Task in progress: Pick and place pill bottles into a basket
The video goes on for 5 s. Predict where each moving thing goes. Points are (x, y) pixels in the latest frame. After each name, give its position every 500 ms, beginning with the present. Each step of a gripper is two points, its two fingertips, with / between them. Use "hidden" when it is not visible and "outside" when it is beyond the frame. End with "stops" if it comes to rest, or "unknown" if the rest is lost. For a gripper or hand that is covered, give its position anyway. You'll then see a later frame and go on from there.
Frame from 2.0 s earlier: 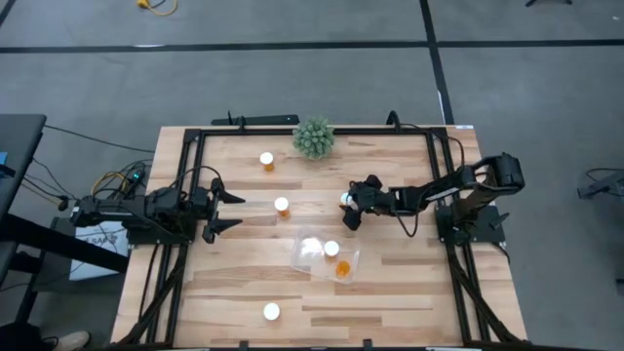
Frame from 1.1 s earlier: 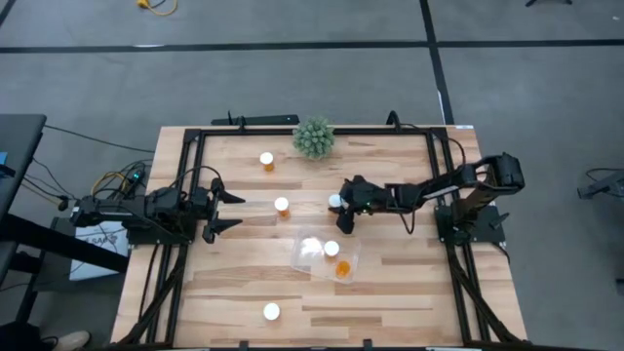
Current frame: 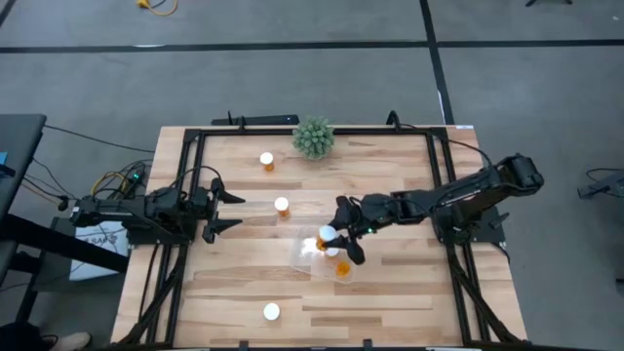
orange pill bottle with white cap: (325, 238) (318, 239) (312, 241) (310, 235) (311, 231) (307, 235) (304, 239) stops
robot's right gripper: (322, 244)/(320, 234) (315, 244)/(314, 233) (309, 247)/(309, 237) (306, 236)/(306, 226) (308, 238)/(308, 227) (307, 239)/(307, 223) (295, 238)/(295, 220) (300, 260)/(295, 241) (319, 270)/(314, 250) (361, 290)/(354, 267) (404, 285)/(392, 265)

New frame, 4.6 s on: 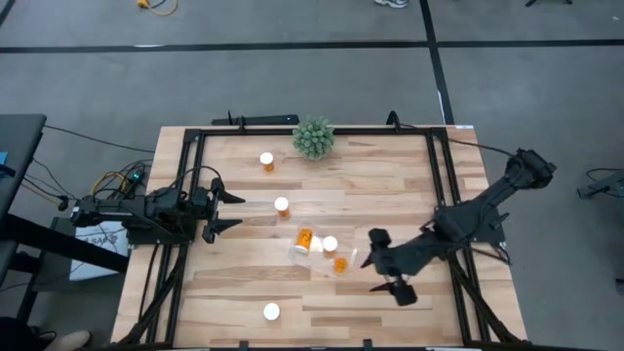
robot's right gripper: (370, 290)/(362, 268) (409, 281)/(397, 262) (416, 278)/(401, 262) (415, 267)/(399, 253) (409, 254)/(395, 239) (401, 244)/(389, 229) (401, 235)/(389, 219) (403, 232)/(392, 216) stops

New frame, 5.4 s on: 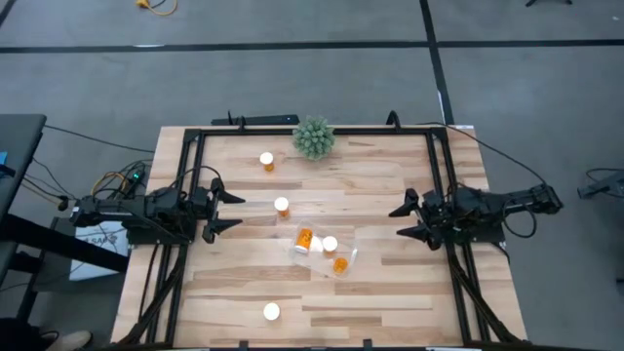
robot's left gripper: (246, 202)/(243, 220) (246, 202)/(243, 220) (246, 202)/(243, 220) (246, 202)/(243, 220) (245, 203)/(240, 218) (244, 197)/(240, 210) (229, 164)/(238, 181) (240, 165)/(251, 179) (252, 168)/(263, 180) (255, 164)/(268, 174) (264, 156)/(276, 166)

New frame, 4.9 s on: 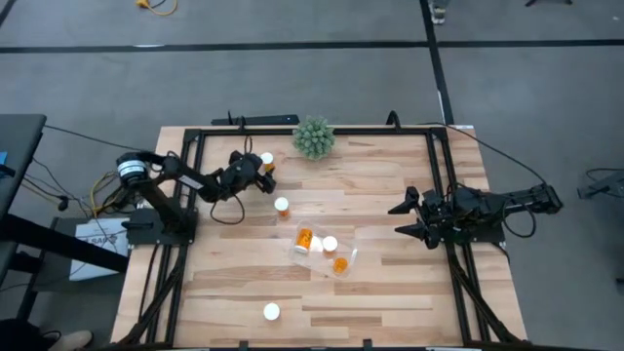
orange pill bottle with white cap: (267, 162) (267, 162) (270, 162) (282, 161) (296, 166) (299, 193) (295, 231) (301, 243) (305, 252) (305, 254) (308, 259)
robot's left gripper: (263, 158)/(275, 168) (267, 153)/(277, 161) (269, 155)/(278, 162) (283, 154)/(290, 160) (299, 149)/(303, 157) (306, 190)/(306, 199) (303, 223)/(301, 234) (308, 235)/(306, 246) (314, 245)/(311, 256) (312, 249)/(309, 260) (312, 249)/(308, 263)

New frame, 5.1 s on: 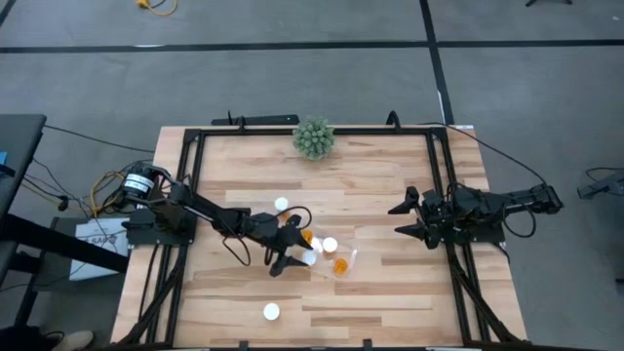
orange pill bottle with white cap: (282, 207) (282, 207) (282, 207) (282, 207) (282, 207) (282, 207) (281, 204) (286, 202) (295, 200) (304, 199) (304, 217)
robot's left gripper: (312, 250)/(307, 265) (313, 237)/(310, 253) (301, 209)/(304, 225) (280, 196)/(286, 211) (268, 201)/(275, 214) (276, 206)/(282, 219) (280, 198)/(287, 210) (282, 195)/(288, 205) (289, 194)/(294, 201) (308, 195)/(311, 202) (311, 226)/(310, 234)

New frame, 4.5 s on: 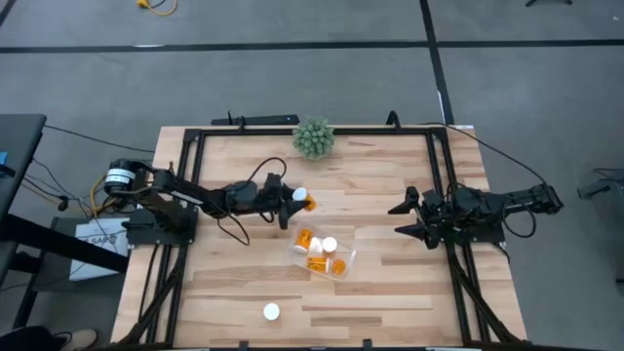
orange pill bottle with white cap: (303, 241) (303, 241) (303, 241) (303, 240) (299, 236) (296, 233) stops
orange pill bottle with white cap: (319, 264) (319, 264) (319, 264) (317, 263) (308, 259) (298, 254) (297, 251) stops
orange pill bottle with white cap: (304, 199) (304, 217) (303, 236) (312, 238) stops
orange pill bottle with white cap: (337, 267) (337, 267) (337, 267) (335, 267) (323, 266) (311, 264) stops
clear plastic basket: (321, 253) (321, 253) (321, 253) (320, 253) (314, 251) (308, 249) stops
robot's left gripper: (308, 195)/(311, 202) (311, 226)/(310, 234) (308, 232)/(308, 241) (319, 235)/(319, 244) (318, 229)/(318, 238) (316, 228)/(317, 237) (316, 223)/(318, 239) (324, 213)/(325, 231) (302, 210)/(304, 228) (282, 215)/(283, 233) (256, 240)/(252, 258)

